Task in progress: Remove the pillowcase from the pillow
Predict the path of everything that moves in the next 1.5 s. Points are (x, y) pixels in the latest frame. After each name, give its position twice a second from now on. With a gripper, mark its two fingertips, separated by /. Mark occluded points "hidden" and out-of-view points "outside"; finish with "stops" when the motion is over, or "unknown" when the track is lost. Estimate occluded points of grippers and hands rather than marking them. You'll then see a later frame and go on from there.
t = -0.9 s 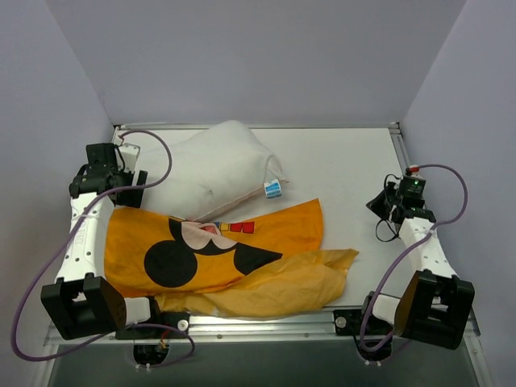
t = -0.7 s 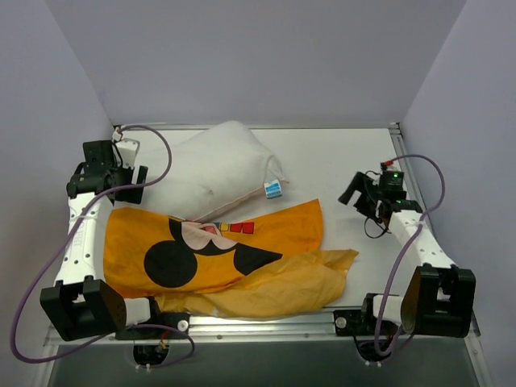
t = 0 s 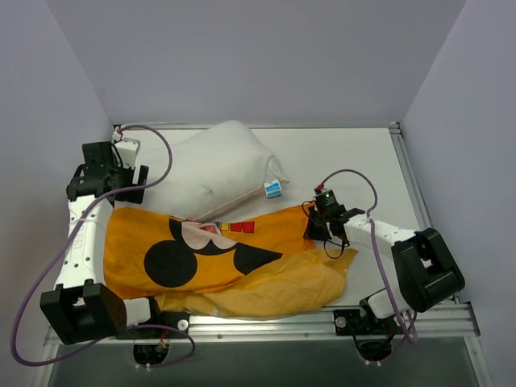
orange Mickey Mouse pillowcase: (226, 260) (295, 252) stops
robot's left gripper: (111, 189)/(139, 195) (111, 187)/(138, 193) (107, 180)/(136, 186) (86, 208)/(118, 210)
robot's right gripper: (305, 236)/(307, 237) (409, 201)/(410, 203) (367, 168)/(390, 184) (371, 178)/(399, 193)

